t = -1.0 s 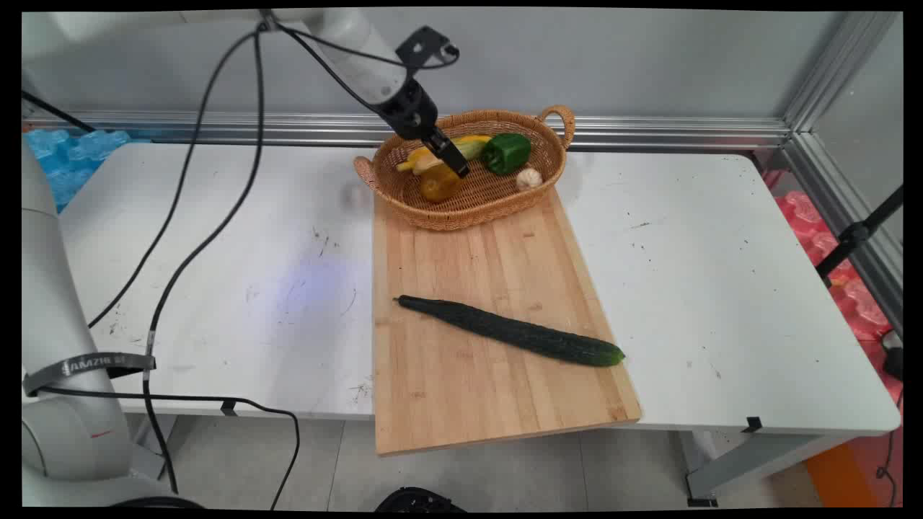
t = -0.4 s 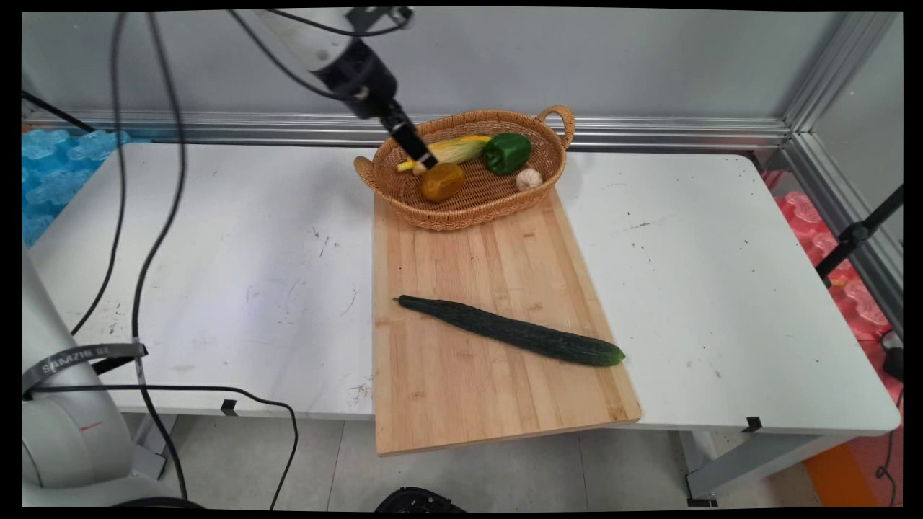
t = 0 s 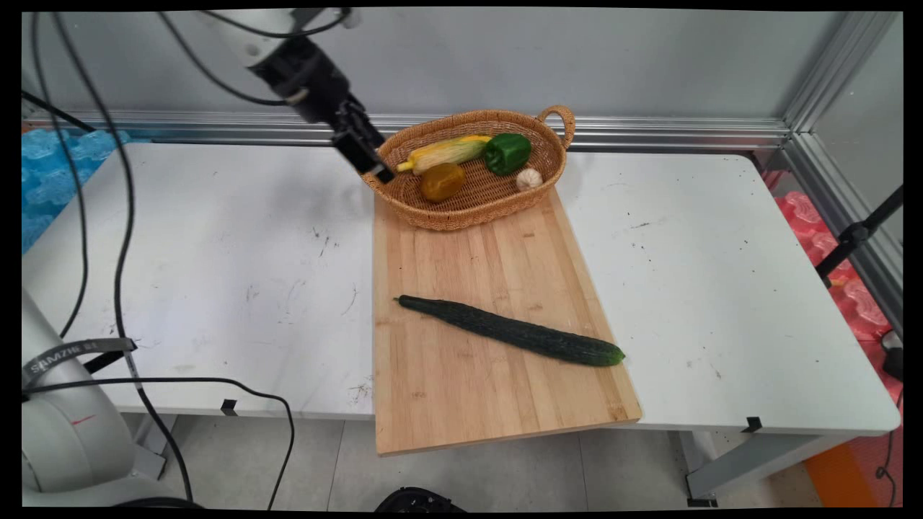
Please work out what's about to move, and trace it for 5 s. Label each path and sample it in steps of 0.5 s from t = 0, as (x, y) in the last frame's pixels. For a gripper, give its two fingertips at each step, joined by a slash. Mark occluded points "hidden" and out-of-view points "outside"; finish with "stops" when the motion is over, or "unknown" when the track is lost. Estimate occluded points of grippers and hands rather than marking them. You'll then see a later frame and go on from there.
long dark green cucumber: (516, 333) (516, 333) (516, 333) (516, 333) (516, 333) (516, 333) (516, 332) (516, 329) (515, 313) (516, 252) (511, 165)
black robot gripper: (388, 180)/(381, 144) (334, 203)/(344, 160) (307, 223)/(327, 176) (360, 250)/(379, 200) (413, 280)/(433, 229) (450, 308)/(474, 261) (476, 325)/(497, 284) (493, 331)/(503, 300) (501, 322)/(506, 296) (504, 263)/(507, 240) (509, 178)/(505, 157)

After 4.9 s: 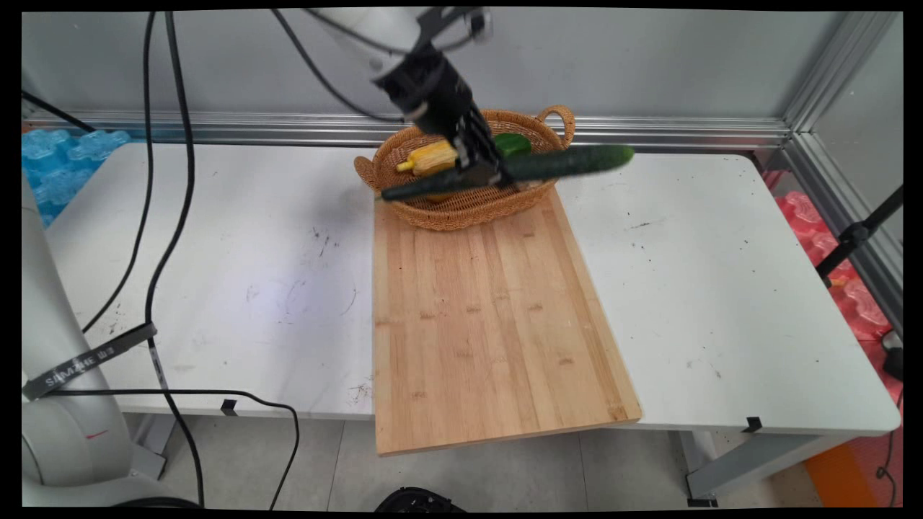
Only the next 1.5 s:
long dark green cucumber: (511, 172) (517, 122) (517, 132) (515, 156)
black robot gripper: (508, 185)/(505, 163) (515, 135)/(508, 118) (514, 142)/(507, 126) (510, 162)/(504, 147)

